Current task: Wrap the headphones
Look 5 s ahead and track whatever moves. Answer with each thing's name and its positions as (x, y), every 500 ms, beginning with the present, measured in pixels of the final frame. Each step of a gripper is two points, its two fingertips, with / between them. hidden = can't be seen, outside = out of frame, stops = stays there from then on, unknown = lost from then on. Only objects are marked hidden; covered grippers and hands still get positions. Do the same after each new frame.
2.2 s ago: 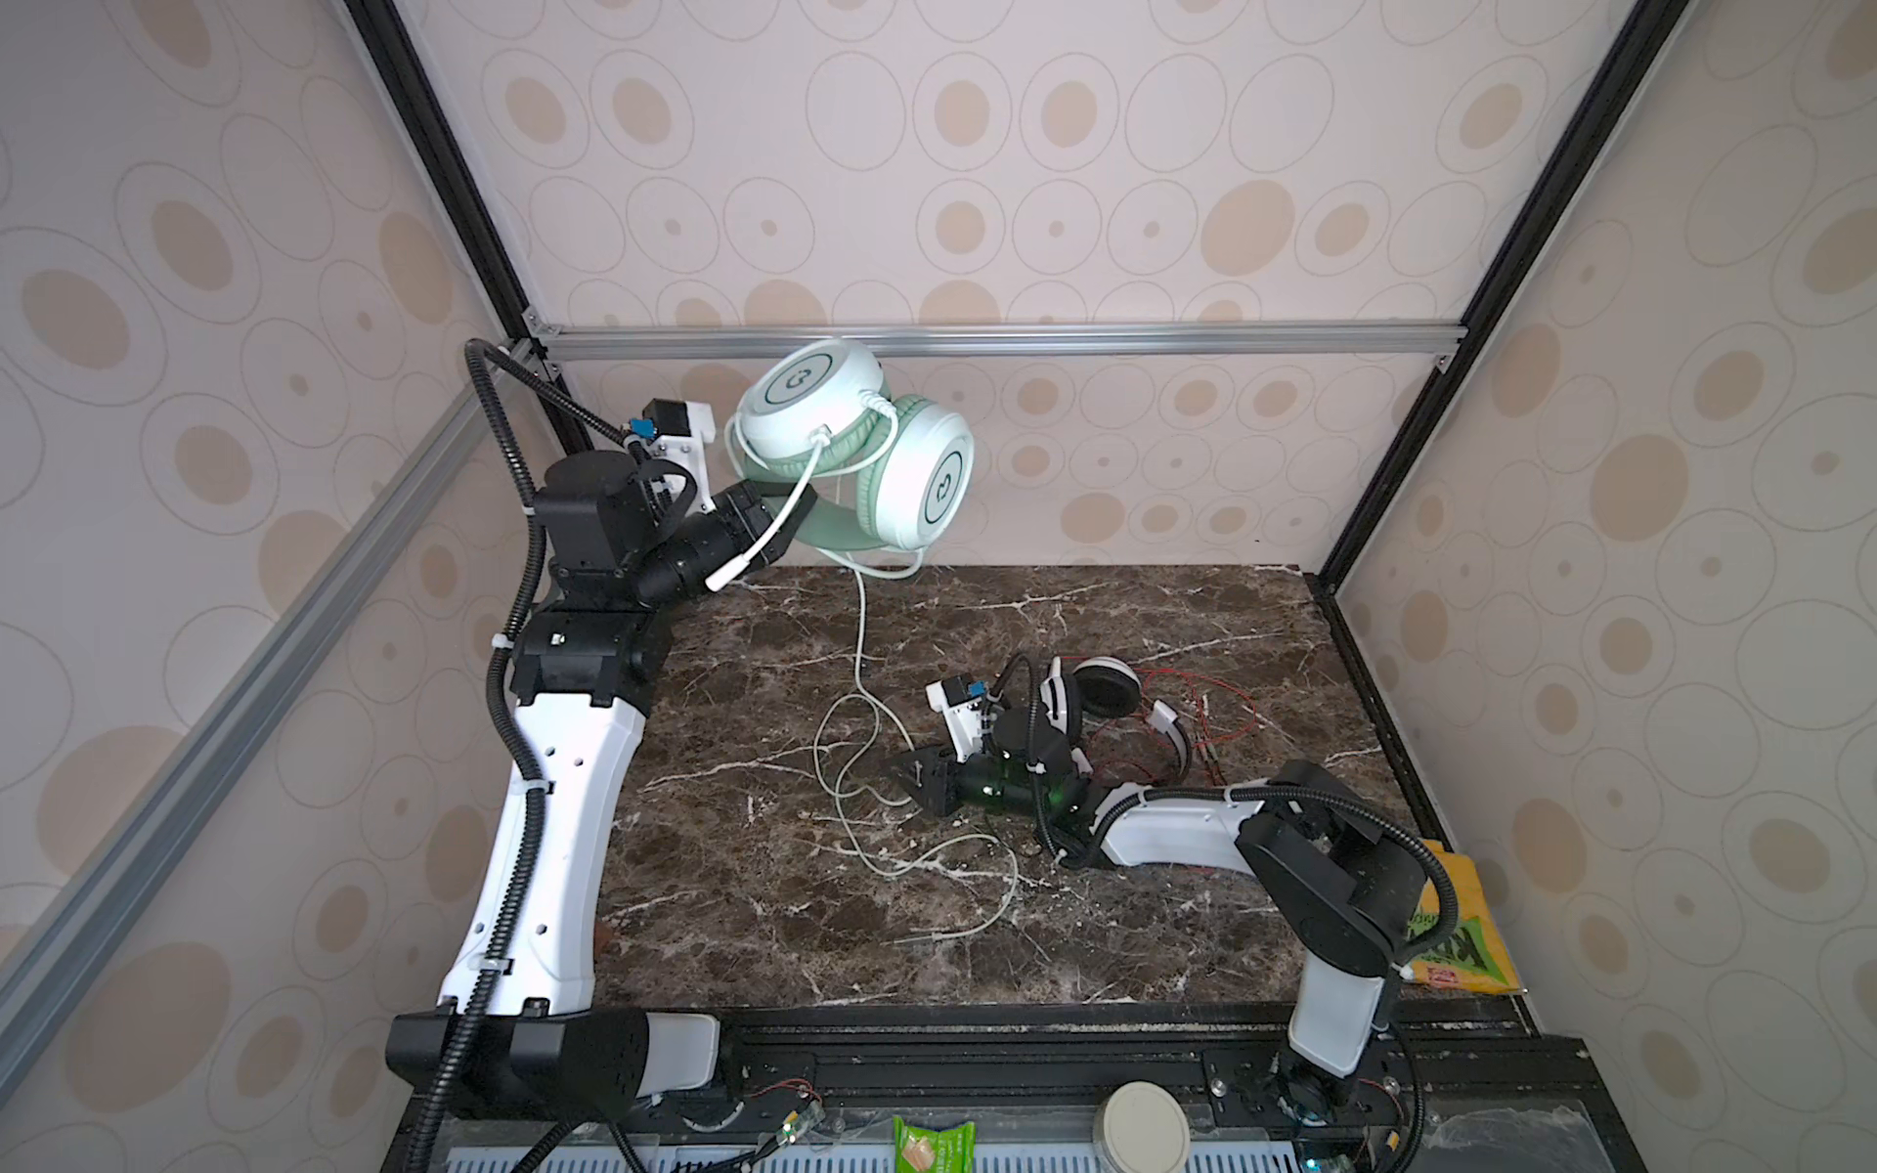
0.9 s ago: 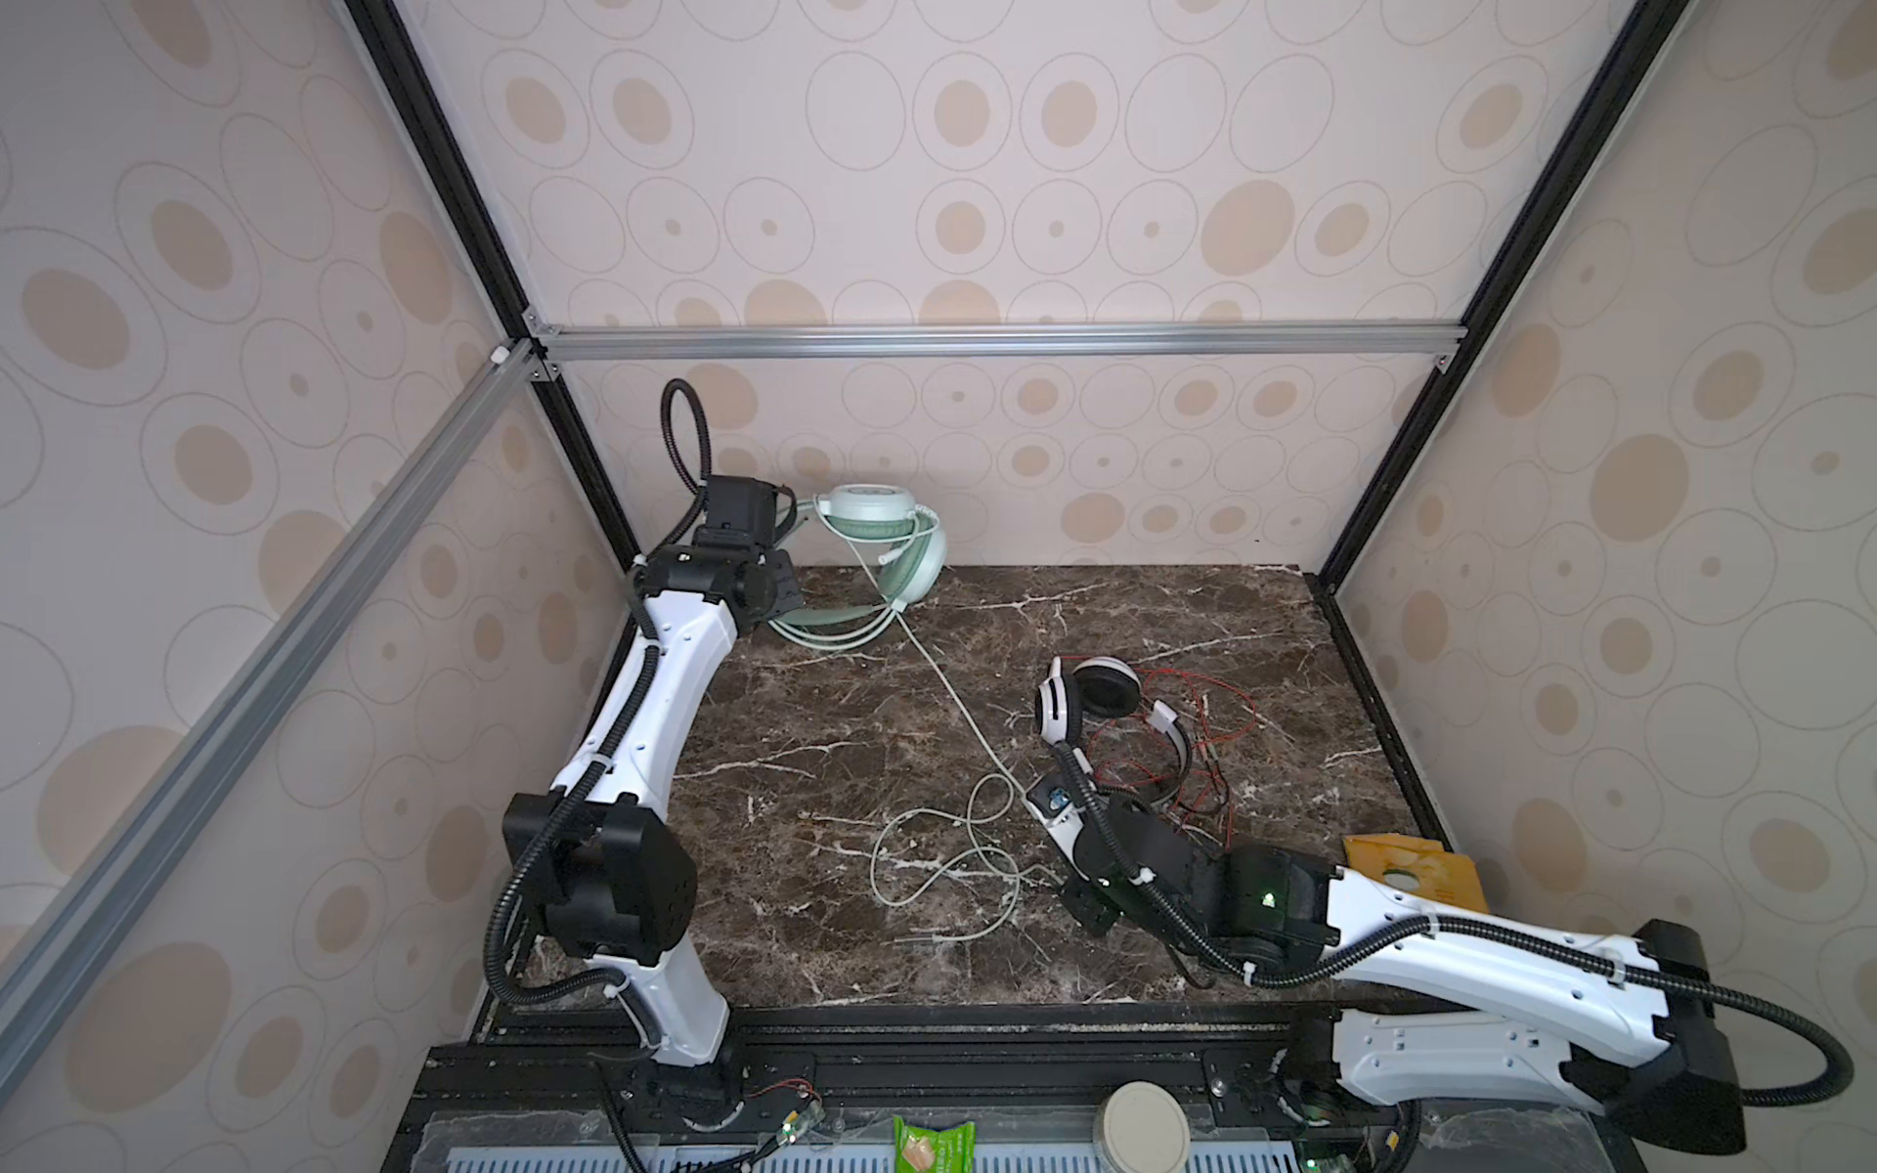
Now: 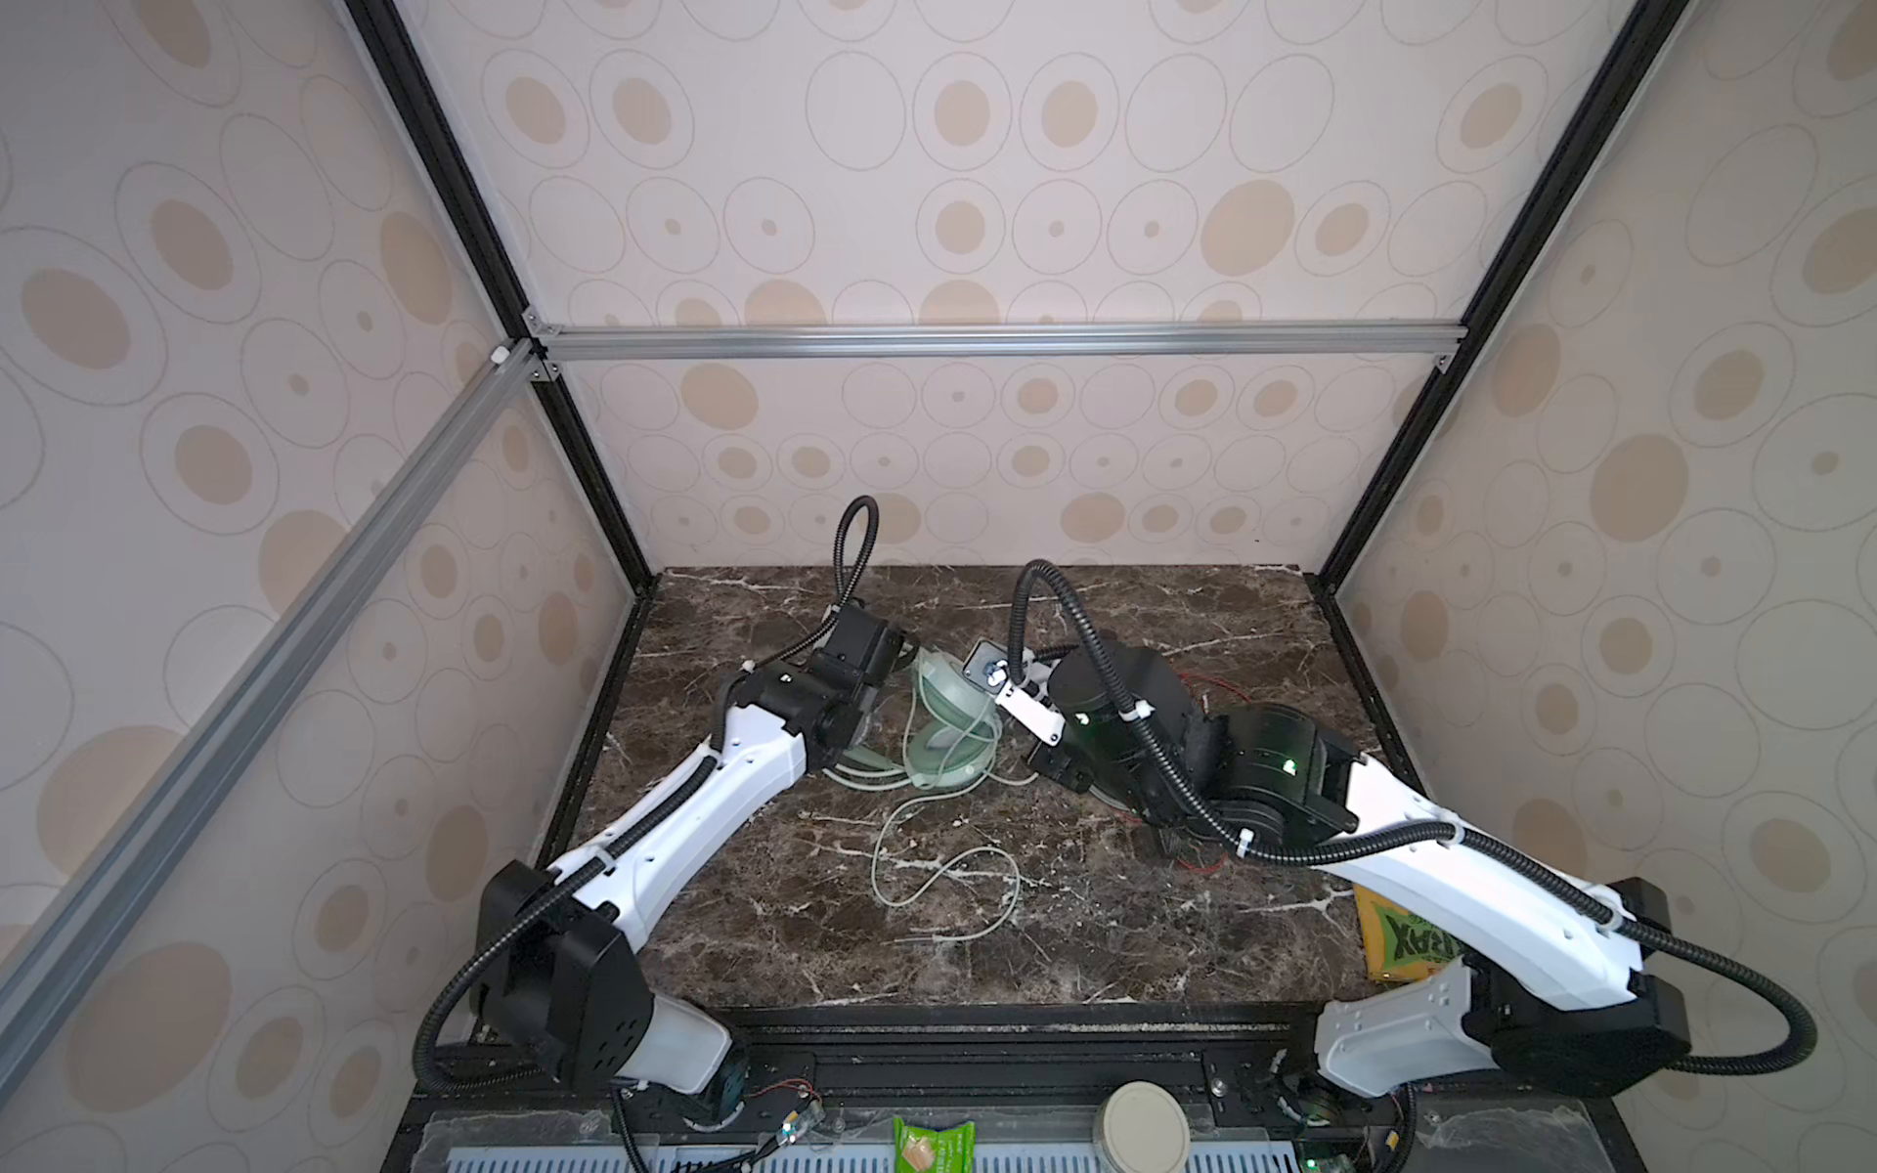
mint green headphones with cable: (935, 727) (982, 798) (1014, 797) (1019, 766) (1004, 703) (960, 640) (939, 625) (919, 618) (890, 603) (876, 599) (870, 598)
robot's left gripper: (813, 692)/(815, 692) (868, 739)/(870, 740) (897, 768)/(899, 769) (904, 752)/(907, 753) (894, 674)/(897, 674) (863, 633)/(864, 632) (849, 625)/(852, 625) (831, 619)/(833, 619) (801, 618)/(803, 617) (782, 618)/(784, 618) (781, 619)/(783, 618)
robot's right gripper: (1032, 684)/(1032, 683) (1021, 633)/(1022, 632) (998, 626)/(999, 625) (1001, 689)/(1004, 687) (982, 705)/(996, 698) (1022, 713)/(1046, 707) (977, 719)/(1001, 715) (915, 735)/(938, 740) (871, 730)/(886, 737) (924, 783)/(924, 783) (986, 781)/(987, 781)

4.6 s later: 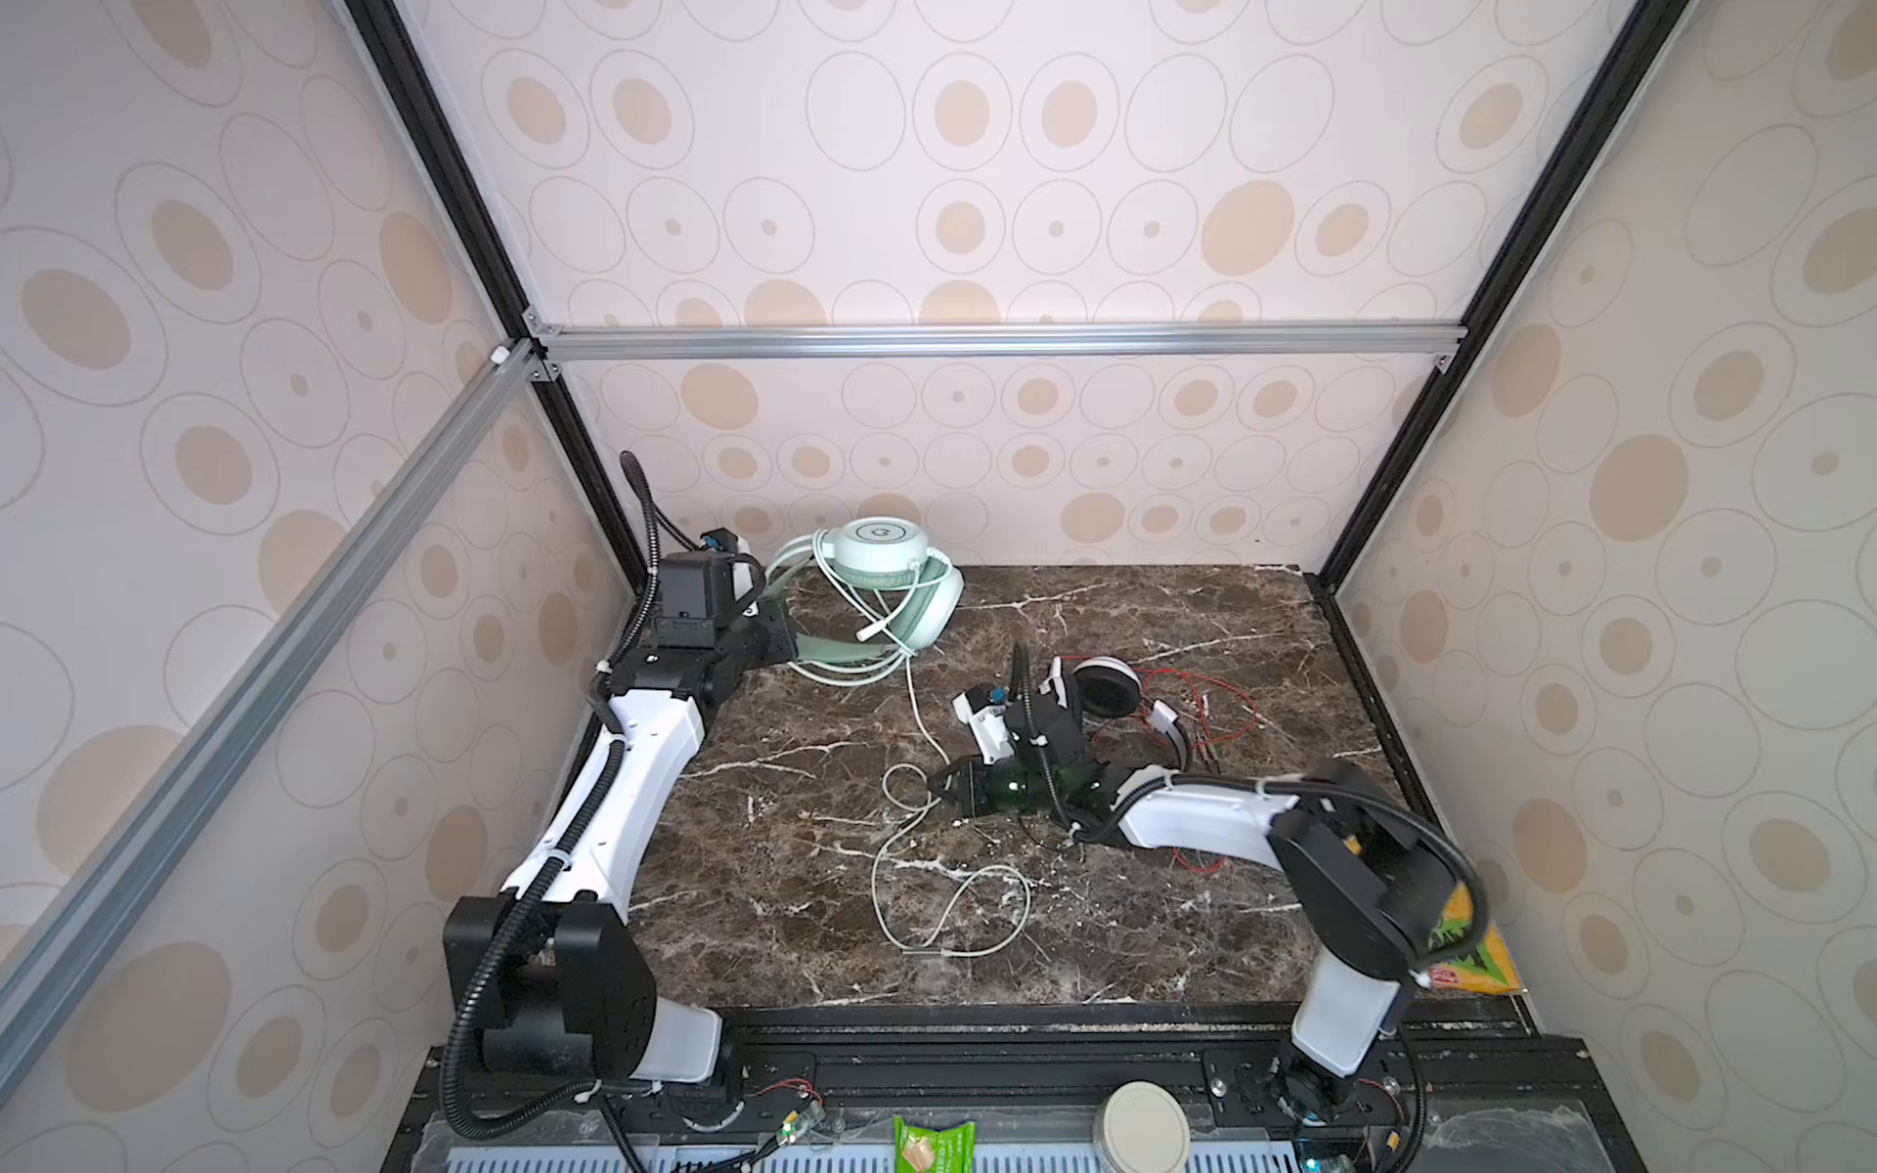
mint green headphones with cable: (874, 598) (870, 598) (866, 598) (859, 598) (857, 596) (849, 593) (841, 592) (832, 592) (823, 592) (795, 596) (762, 601)
robot's left gripper: (781, 618)/(783, 618) (781, 621)/(784, 620) (771, 619)/(774, 618) (764, 619)/(766, 618) (761, 618)/(763, 617) (754, 618)/(756, 617) (751, 618)/(753, 617) (749, 618)/(751, 617) (727, 621)/(729, 621) (696, 635)/(698, 634) (665, 648)/(667, 647)
robot's right gripper: (929, 784)/(930, 784) (983, 779)/(984, 779) (942, 797)/(975, 780) (888, 844)/(919, 829) (848, 847)/(875, 832) (819, 814)/(842, 803) (819, 814)/(821, 812) (915, 823)/(916, 822) (1013, 797)/(1014, 797) (1076, 806)/(1077, 806) (1138, 825)/(1139, 824)

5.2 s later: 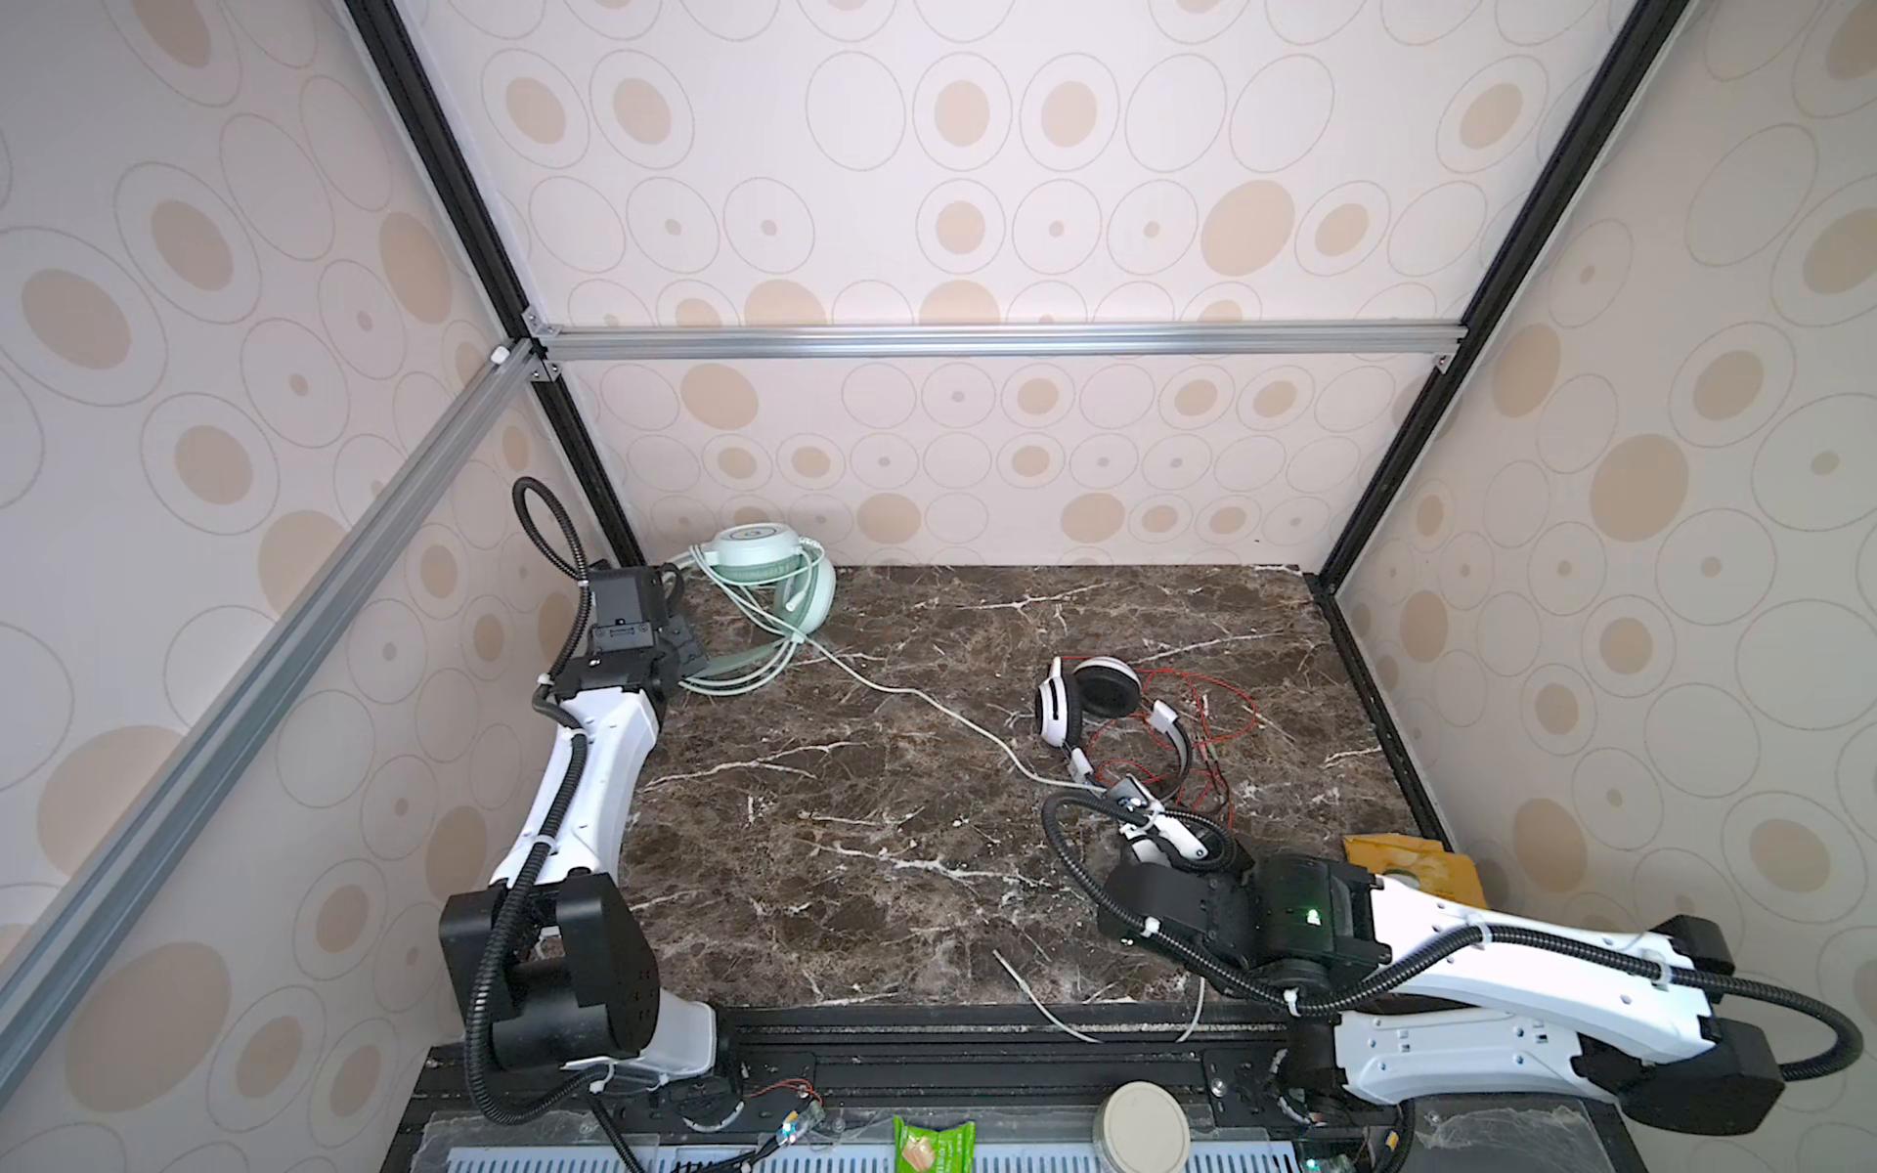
mint green headphones with cable: (757, 598) (736, 607) (758, 622) (840, 646) (939, 689) (986, 714) (1023, 737) (1059, 765) (1059, 748) (1012, 658) (942, 611)
robot's left gripper: (658, 650)/(660, 648) (645, 662)/(647, 661) (660, 668)/(661, 667) (727, 660)/(729, 660) (822, 668)/(824, 668) (880, 670)/(882, 671) (929, 691)/(930, 692) (961, 707)/(963, 708) (952, 681)/(954, 682) (892, 624)/(894, 625) (813, 611)/(816, 610)
robot's right gripper: (1167, 831)/(1168, 830) (1240, 820)/(1240, 819) (1220, 772)/(1220, 772) (1171, 668)/(1171, 668) (1063, 577)/(1064, 576) (1117, 436)/(1118, 436) (1100, 404)/(1101, 403) (1105, 401)/(1106, 401) (1098, 455)/(1099, 455) (1023, 571)/(1023, 571) (982, 690)/(982, 690)

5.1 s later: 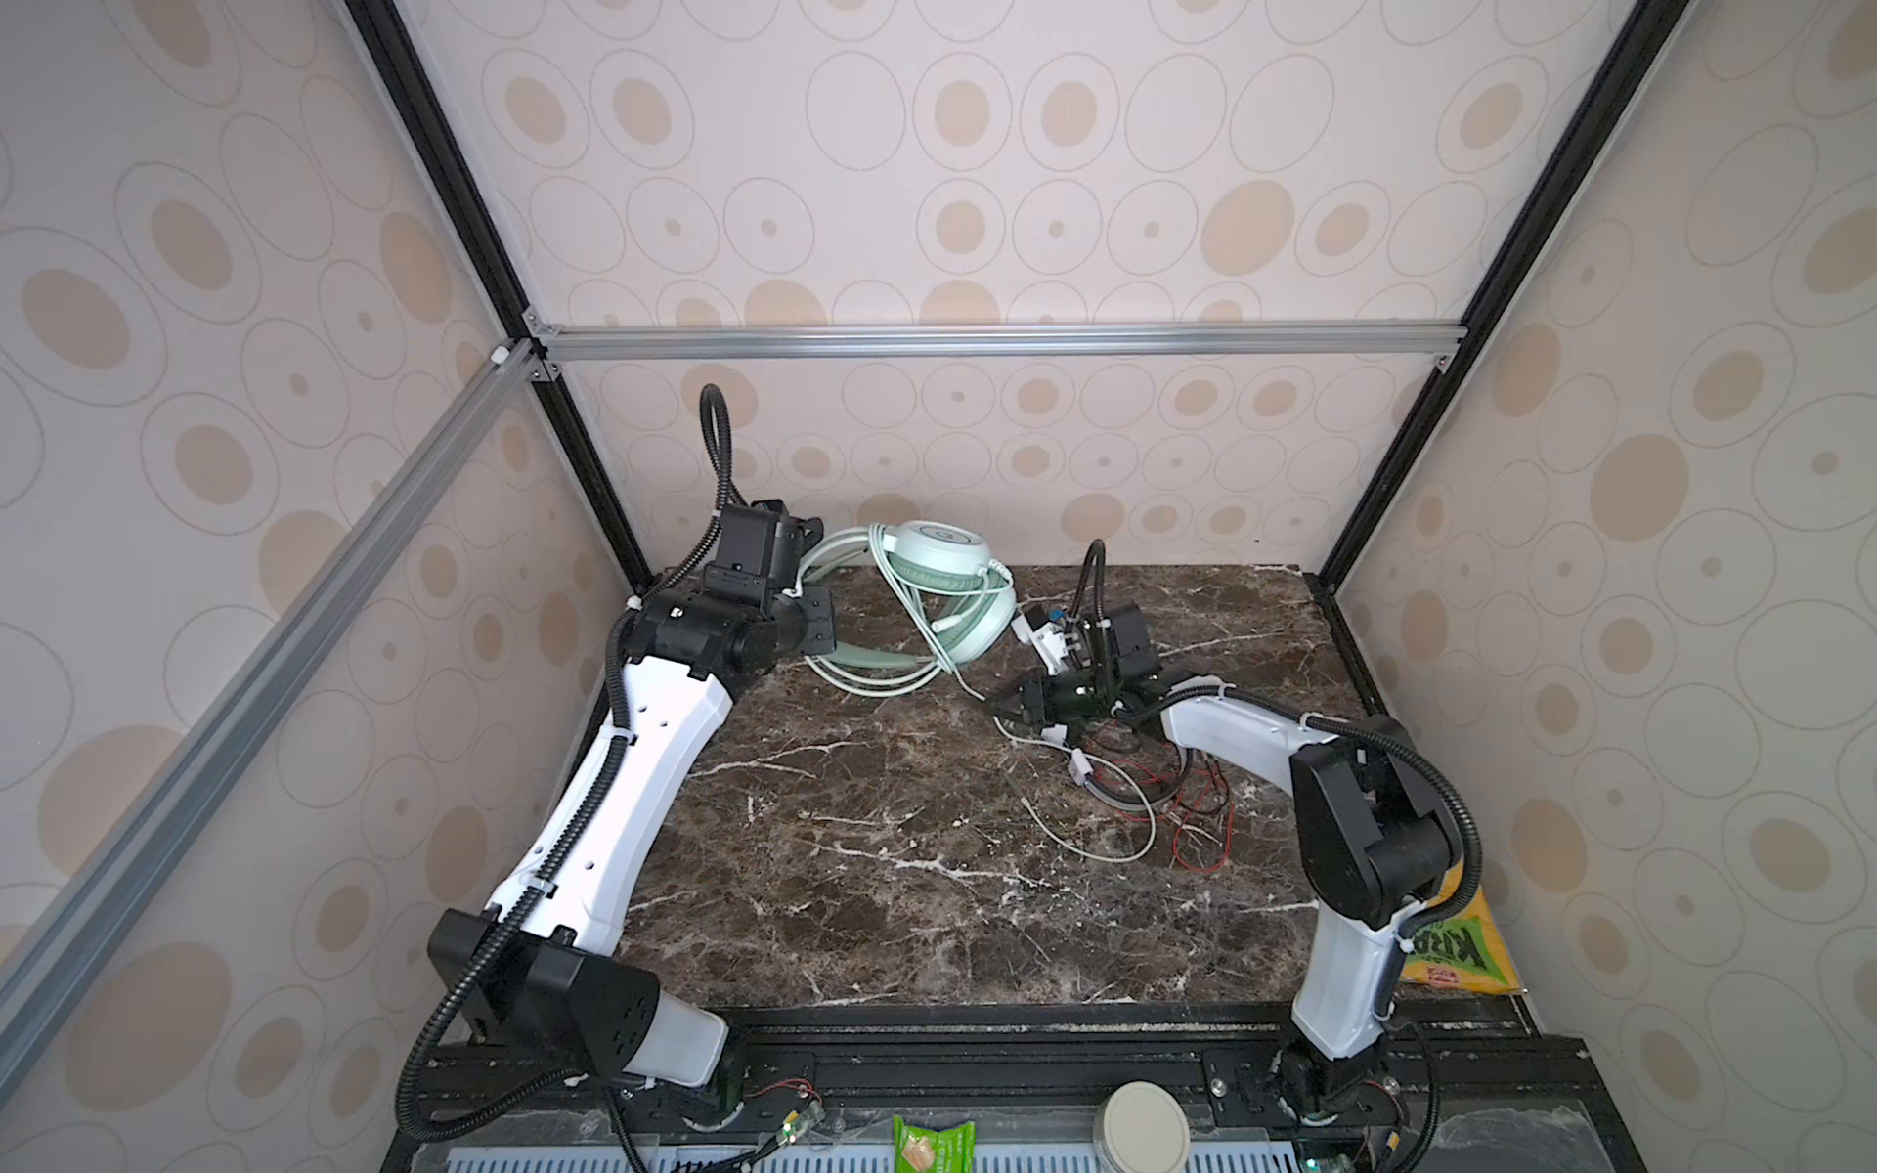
mint green headphones with cable: (927, 604) (922, 621) (918, 623) (914, 620) (912, 619) (912, 619) (912, 619) (882, 574) (849, 550) (817, 508) (811, 518)
robot's left gripper: (810, 617)/(812, 616) (813, 650)/(815, 650) (804, 646)/(806, 645) (794, 641)/(796, 640) (794, 642)/(796, 641) (794, 642)/(796, 641) (793, 641)/(795, 641) (772, 584)/(774, 584) (748, 590)/(750, 589) stops
robot's right gripper: (984, 707)/(984, 707) (987, 753)/(987, 753) (1006, 755)/(1027, 749) (1115, 777)/(1152, 774) (1123, 808)/(1156, 810) (1107, 791)/(1126, 794) (1099, 805)/(1100, 805) (1173, 783)/(1174, 783) (1190, 816)/(1191, 816) (1169, 833)/(1170, 833) (1171, 829)/(1172, 828)

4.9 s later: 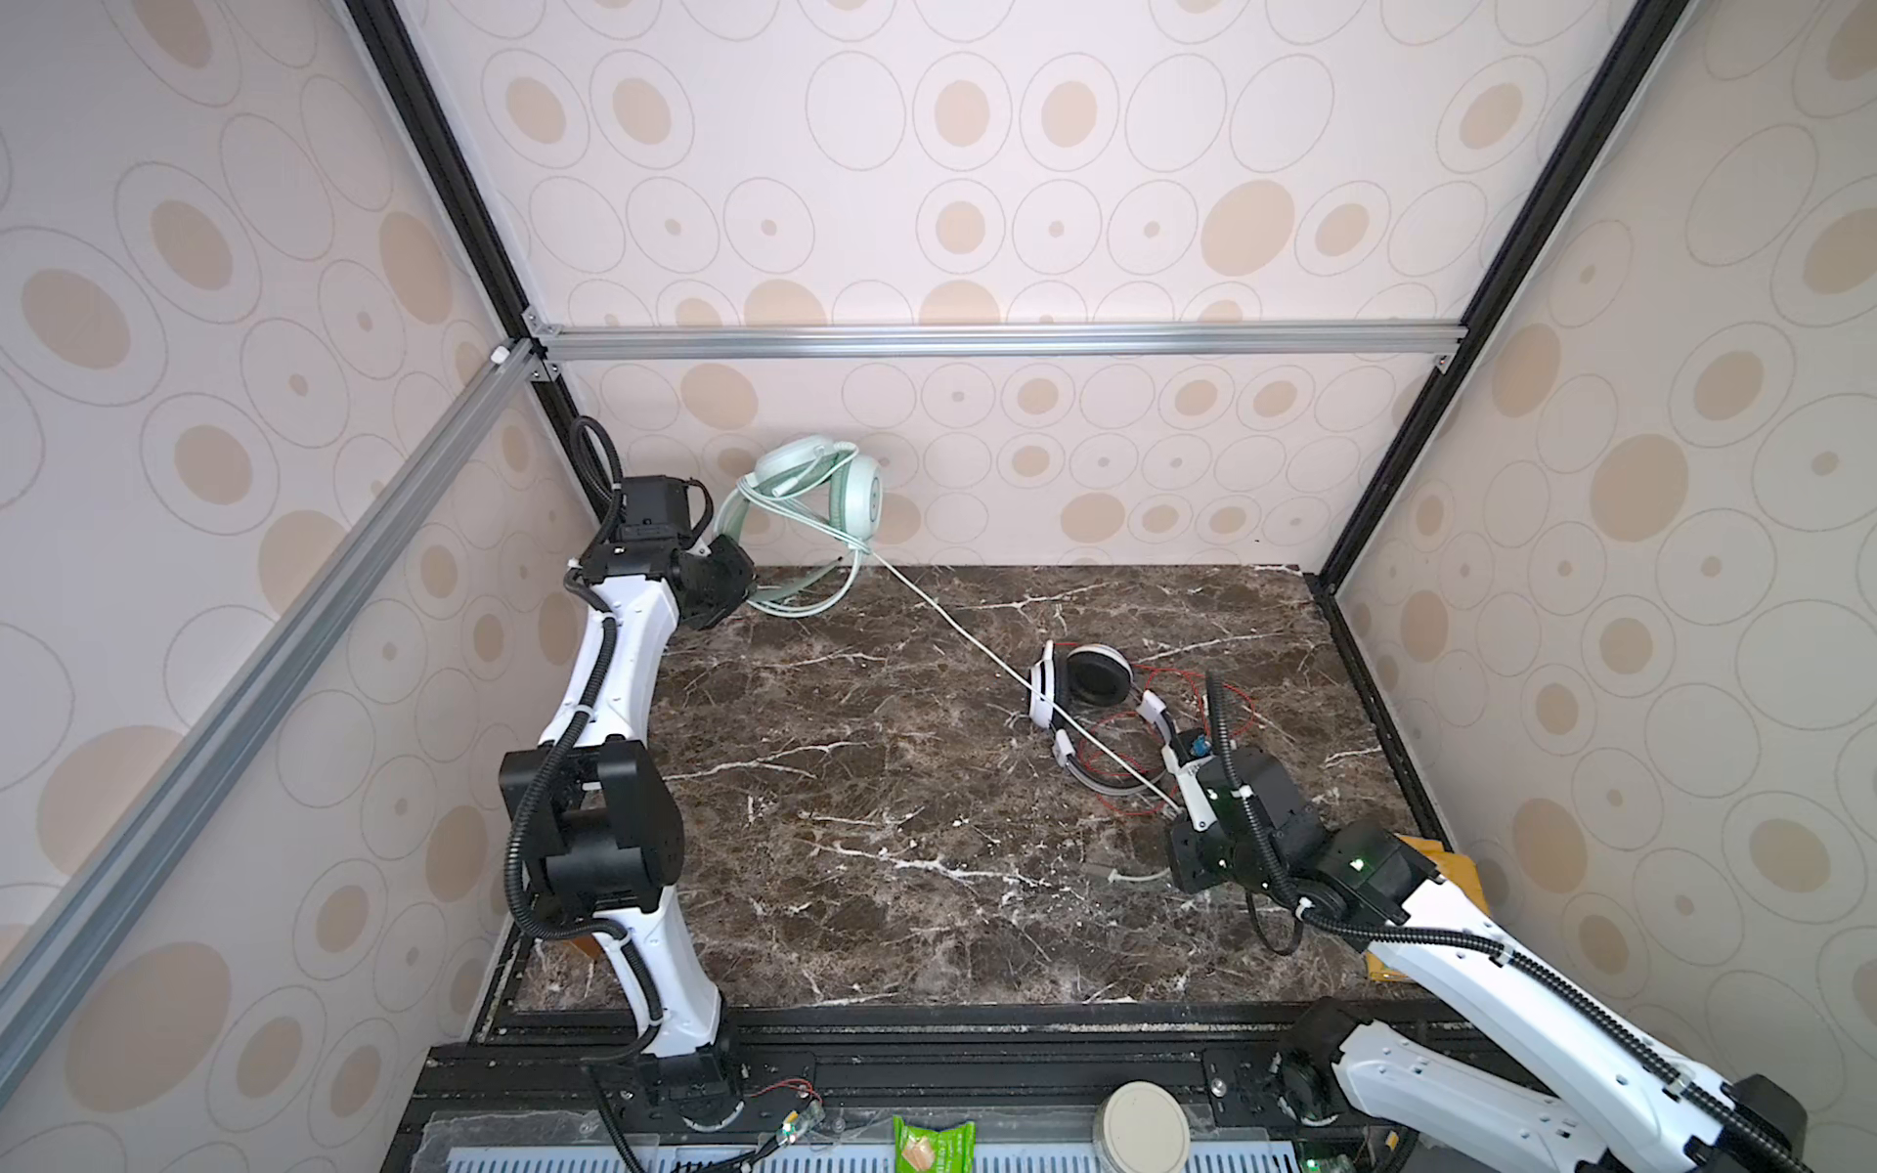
mint green headphones with cable: (807, 513) (839, 550) (878, 605) (938, 707) (1006, 802) (1042, 826) (1032, 777) (1032, 687) (1035, 674) stops
robot's left gripper: (749, 584)/(750, 583) (701, 603)/(702, 602) (750, 594)/(752, 594) (837, 661)/(839, 662) (912, 746)/(914, 747) (925, 770)/(927, 771) (909, 723)/(911, 723) (901, 636)/(903, 636) stops
robot's right gripper: (1172, 829)/(1173, 829) (1155, 804)/(1156, 803) (1155, 729)/(1155, 728) (1125, 638)/(1126, 637) (1104, 571)/(1105, 570) (1082, 568)/(1083, 567) (1005, 630)/(1021, 621) (1046, 710)/(1064, 697) (1046, 759)/(1063, 747) (988, 820)/(1007, 800) (947, 798)/(963, 776)

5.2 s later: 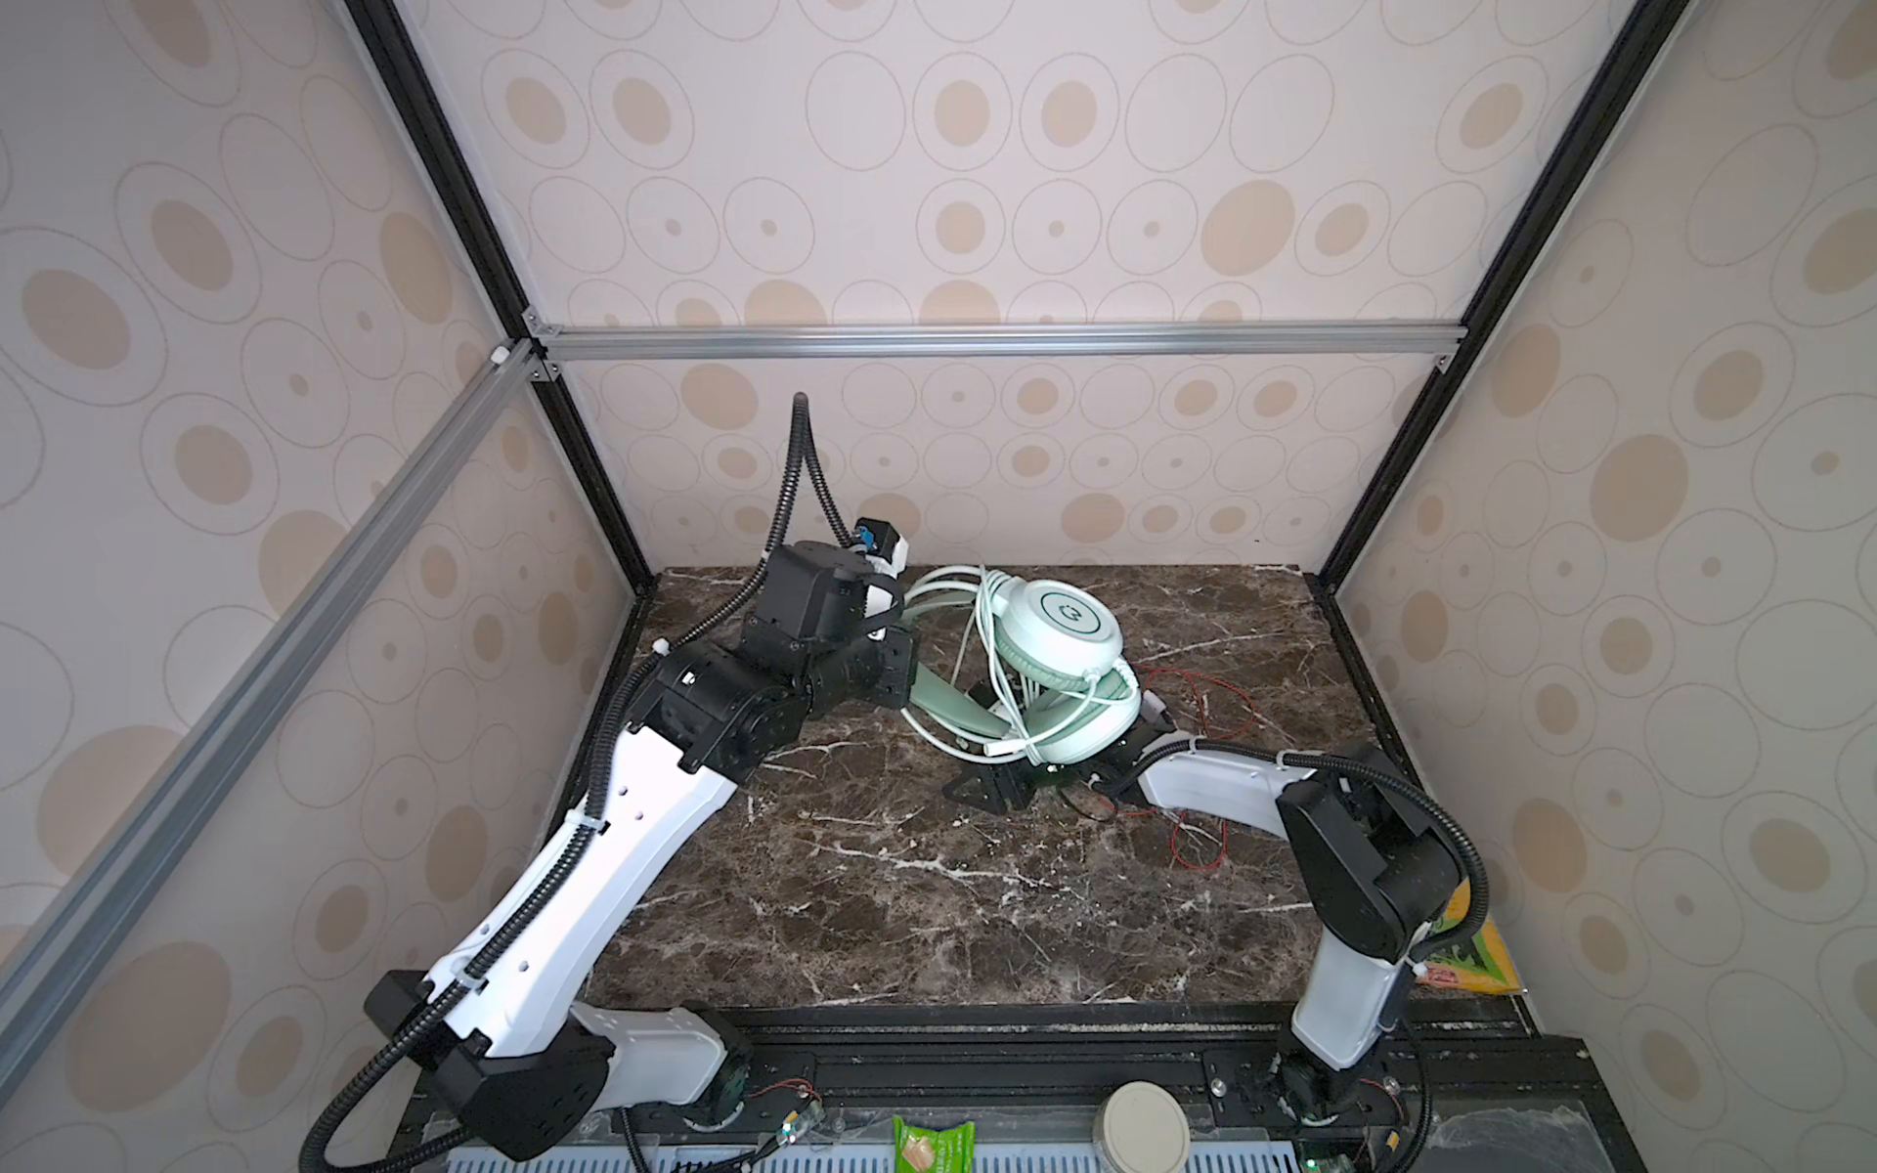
mint green headphones with cable: (1038, 672) (1038, 672) (1038, 672) (1038, 672) (1038, 672) (1040, 670) (1041, 667) (1041, 664) (1041, 662) (1034, 653) (1002, 642)
robot's left gripper: (908, 640)/(910, 640) (907, 641)/(909, 642) (907, 641)/(909, 641) (907, 641)/(909, 642) (907, 641)/(909, 642) (907, 640)/(909, 641) (907, 637)/(910, 638) (907, 636)/(910, 637) (907, 633)/(910, 633) (906, 632)/(909, 632) (865, 631)/(868, 631)
robot's right gripper: (945, 791)/(961, 770) (957, 781)/(976, 762) (979, 796)/(1001, 776) (970, 799)/(988, 780) (968, 795)/(987, 774) (971, 792)/(989, 772) (975, 795)/(989, 778) (969, 782)/(985, 763) (968, 779)/(975, 769) (986, 809)/(989, 805) (1063, 838)/(1067, 835)

